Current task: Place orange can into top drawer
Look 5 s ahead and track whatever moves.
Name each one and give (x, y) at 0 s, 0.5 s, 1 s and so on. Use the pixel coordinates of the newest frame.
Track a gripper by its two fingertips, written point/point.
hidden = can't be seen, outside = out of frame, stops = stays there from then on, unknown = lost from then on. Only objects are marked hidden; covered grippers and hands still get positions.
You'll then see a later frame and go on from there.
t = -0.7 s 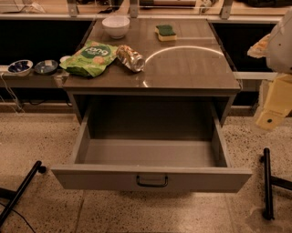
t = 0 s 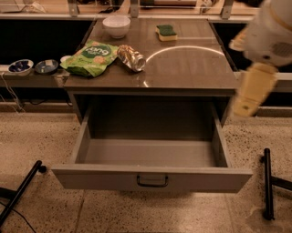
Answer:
orange can: (131, 58) (131, 58) (131, 58) (131, 58) (133, 58) (131, 62) (130, 66) (140, 70) (153, 75) (158, 97) (160, 125)
robot gripper: (238, 117)/(231, 46) (181, 96)/(181, 41) (125, 75)/(131, 35) (115, 74)/(133, 41) (111, 74)/(135, 47) (116, 73)/(132, 52) (120, 71)/(129, 57) (132, 77)/(139, 61) (146, 85)/(149, 64) (152, 109)/(150, 85) (157, 138)/(153, 116)

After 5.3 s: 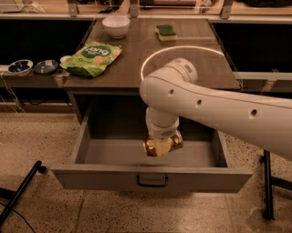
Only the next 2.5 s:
orange can: (163, 143) (158, 138) (156, 137) (156, 139) stops
robot gripper: (161, 156)/(157, 136) (156, 149)/(150, 130) (153, 147)/(148, 129) (153, 148)/(148, 130) (155, 151)/(151, 133) (159, 157)/(151, 119)

